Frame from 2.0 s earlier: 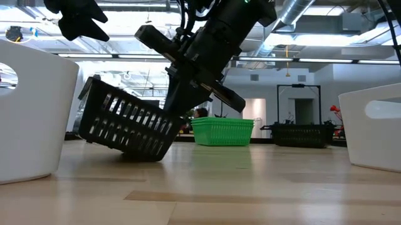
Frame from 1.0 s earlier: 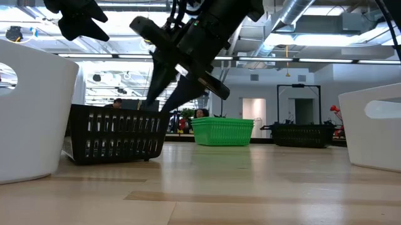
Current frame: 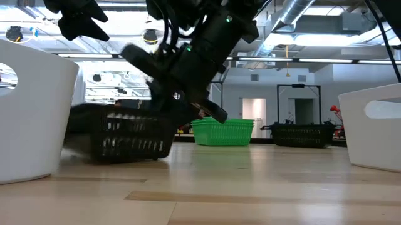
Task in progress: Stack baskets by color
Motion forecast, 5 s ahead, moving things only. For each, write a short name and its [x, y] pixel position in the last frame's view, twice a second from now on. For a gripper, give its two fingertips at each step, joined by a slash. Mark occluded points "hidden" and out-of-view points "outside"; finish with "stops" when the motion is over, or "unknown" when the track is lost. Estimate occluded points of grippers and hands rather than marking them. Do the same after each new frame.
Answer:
black plastic basket: [119, 133] [145, 94] [248, 61] [285, 75] [297, 92] [302, 110] [303, 117] [303, 130] stops
robot's left gripper: [108, 39]/[106, 22] [107, 40]/[106, 24] [107, 40]/[106, 24] [108, 40]/[107, 25] [108, 40]/[109, 26] [109, 40]/[109, 26] [109, 40]/[109, 26] [109, 40]/[110, 26] [81, 59]/[78, 43] [78, 63]/[75, 50] [82, 62]/[79, 50]
robot's right gripper: [143, 134]/[153, 138] [169, 108]/[169, 108] [260, 60]/[260, 60] [301, 72]/[301, 72] [305, 96]/[305, 96] [308, 107]/[309, 107] [307, 111]/[309, 111] [297, 98]/[303, 98] [297, 65]/[303, 68] [284, 28]/[289, 38] [359, 81]/[353, 85]

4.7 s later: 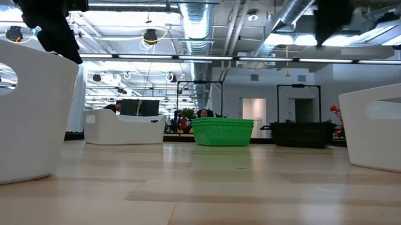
white plastic bin: [381, 128] [381, 128] [378, 128] [378, 128] [299, 106] [221, 100] [175, 94] [158, 87] [148, 84] [137, 81] [148, 94]
white plastic bin: [124, 128] [124, 128] [124, 128] [124, 128] [124, 128] [124, 128] [124, 128] [124, 128] [124, 128] [124, 128] [146, 128]
robot's right gripper: [310, 40]/[312, 49] [373, 97]/[363, 100] [374, 103]/[362, 104] [387, 124]/[376, 124] [304, 105]/[304, 105] [236, 97]/[236, 97] [180, 77]/[180, 77] [157, 72]/[157, 72] [149, 53]/[149, 53] [146, 66]/[147, 65] [149, 77]/[149, 77]

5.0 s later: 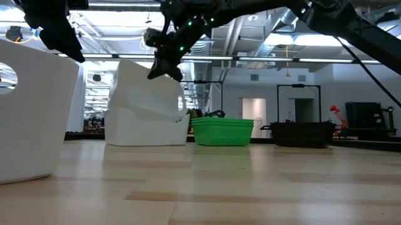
white plastic bin: [148, 94] [154, 100] [160, 106] [164, 109] [164, 109] [164, 109] [164, 109] [164, 109] [164, 109] [165, 109] [168, 108]
white plastic bin: [146, 128] [152, 128] [158, 128] [162, 128] [162, 128] [162, 128] [164, 129] stops
green basket stack: [222, 131] [225, 131] [227, 131] [228, 131] [228, 131] [229, 131] [231, 132] stops
robot's right gripper: [149, 77]/[149, 77] [155, 83]/[155, 82] [157, 85]/[155, 81] [165, 67]/[163, 62] [172, 102]/[169, 99] [168, 124]/[165, 120] [173, 114]/[170, 112] [173, 112]/[170, 110] [172, 117]/[169, 114] [159, 69]/[159, 66] [158, 94]/[158, 90]

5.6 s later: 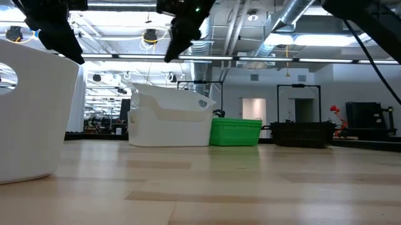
white plastic bin: [172, 107] [177, 107] [182, 108] [185, 109] [183, 114] [181, 121] stops
white plastic bin: [170, 128] [176, 128] [181, 128] [184, 128] [182, 128] stops
white plastic bin: [25, 112] [25, 112] [25, 112] [25, 112] [25, 112] [25, 112] [25, 112] [25, 112] [34, 112] [46, 112] [69, 112]
green basket stack: [234, 132] [239, 132] [244, 132] stops
robot's right gripper: [166, 63]/[166, 61] [176, 112]/[174, 110] [175, 116]/[175, 115] [179, 107]/[179, 107] [176, 109]/[175, 109] [168, 106]/[167, 105] [150, 40]/[152, 48] [68, 37]/[83, 49] [28, 82]/[52, 94] [18, 119]/[45, 127] [74, 144]/[75, 144]

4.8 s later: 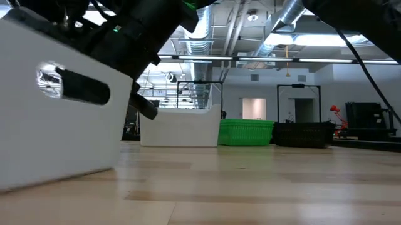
white plastic bin: [53, 111] [92, 113] [131, 115] [162, 116] [162, 116] [162, 116] [154, 124] [176, 77] [182, 57] [181, 78] [182, 97]
robot's right gripper: [55, 137]/[62, 139] [135, 135]/[135, 135] [228, 121]/[230, 120] [186, 92]/[202, 94] [213, 46]/[189, 43] [216, 126]/[186, 122] [203, 136]/[201, 135] [205, 99]/[205, 99] [190, 42]/[190, 42] [186, 87]/[186, 87] [187, 93]/[187, 93]

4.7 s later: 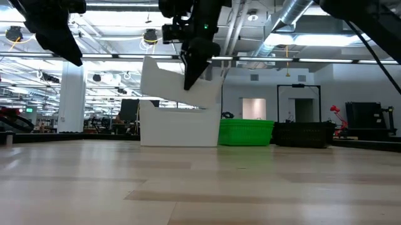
white plastic bin: [181, 86] [183, 105] [182, 108] [181, 112] [180, 114] [180, 114] [179, 116] stops
robot's left gripper: [82, 64]/[82, 57] [82, 64]/[82, 57] [82, 64]/[82, 57] [82, 64]/[82, 57] [80, 65]/[80, 57] [80, 65]/[79, 58] [81, 64]/[81, 58] [82, 64]/[82, 57] [94, 12]/[89, 0] outside outside
robot's right gripper: [187, 89]/[187, 89] [189, 101]/[189, 101] [188, 103]/[188, 103] [187, 104]/[186, 103] [199, 72]/[200, 73] [181, 103]/[182, 103] [169, 117]/[172, 117] [160, 94]/[163, 97] outside outside [316, 2]/[312, 10]

